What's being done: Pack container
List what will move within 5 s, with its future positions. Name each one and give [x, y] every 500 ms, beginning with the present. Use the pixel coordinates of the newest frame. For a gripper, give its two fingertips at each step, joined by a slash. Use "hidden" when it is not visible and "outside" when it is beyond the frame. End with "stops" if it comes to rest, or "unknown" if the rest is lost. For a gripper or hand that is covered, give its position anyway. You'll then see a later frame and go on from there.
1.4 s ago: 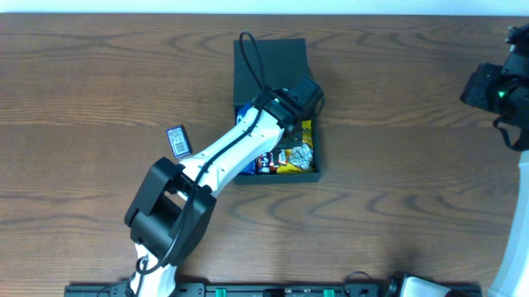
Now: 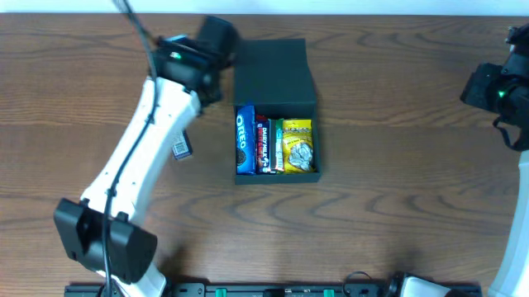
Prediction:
small blue packet with barcode: [179, 141] [179, 142] [179, 142] [179, 143] [179, 144] [179, 144] [179, 144] [198, 103] hidden hidden hidden
robot's left gripper: [166, 100]/[193, 91] [163, 137]/[193, 123] [160, 144]/[189, 133] [162, 147]/[188, 138] [162, 149]/[187, 140] [168, 149]/[188, 142] [172, 148]/[185, 143] [183, 104]/[197, 101] [271, 116]/[285, 118] [286, 137]/[300, 140] [287, 143]/[301, 144]
robot's right gripper: [476, 78]/[476, 78] [476, 78]/[476, 78] [476, 79]/[476, 79] [476, 79]/[476, 79] [476, 79]/[476, 79] [476, 79]/[476, 79] [476, 79]/[476, 79] [477, 77]/[477, 77] [478, 75]/[478, 75] [456, 68]/[500, 82] [455, 67]/[502, 82]

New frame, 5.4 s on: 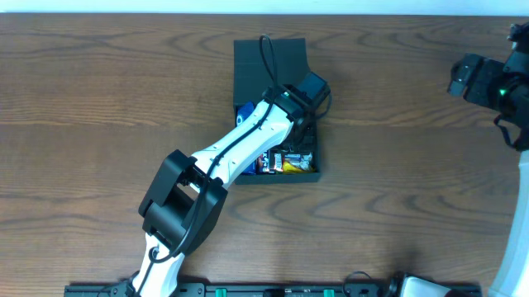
dark green box lid: [273, 72] [273, 72] [273, 72] [273, 72] [273, 72] [273, 70] [275, 60] [276, 65] [277, 84] [276, 130] [275, 140]
robot's left gripper: [286, 146]/[301, 147] [294, 123]/[315, 125] [202, 62]/[203, 61] [210, 92]/[211, 92] [227, 93]/[227, 92] [239, 88]/[240, 87] [242, 77]/[242, 76] [249, 42]/[250, 42] [250, 41]/[250, 40] [251, 72]/[251, 72] [219, 50]/[254, 60]
robot's right gripper: [454, 67]/[502, 82] [454, 67]/[503, 82] [420, 89]/[420, 89] [339, 96]/[339, 96] [319, 101]/[319, 101] [307, 90]/[307, 90] [303, 88]/[303, 88] [312, 57]/[312, 57] [313, 69]/[313, 69] [334, 84]/[334, 84] [342, 68]/[385, 52]

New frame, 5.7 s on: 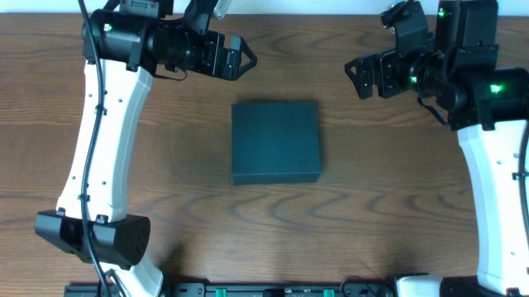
robot's left gripper: [217, 50]/[253, 60] [206, 54]/[244, 64] [115, 50]/[174, 62] [92, 155]/[146, 149] [113, 191]/[158, 183] [122, 203]/[164, 194] [121, 213]/[160, 201] stops
robot's right gripper: [347, 67]/[392, 51] [347, 67]/[392, 51] [347, 67]/[392, 51] [347, 67]/[392, 51] [347, 67]/[392, 51] [347, 67]/[392, 51] [347, 67]/[392, 51] [347, 67]/[392, 51] [347, 67]/[392, 51] [354, 107]/[407, 78] [357, 183]/[403, 166]

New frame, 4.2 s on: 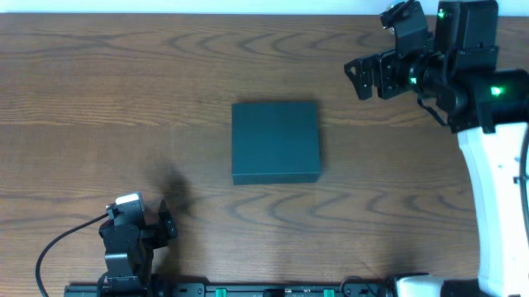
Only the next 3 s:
robot's right gripper: [345, 68]/[391, 51] [361, 148]/[415, 118] [355, 191]/[399, 177] [349, 199]/[389, 188] stops

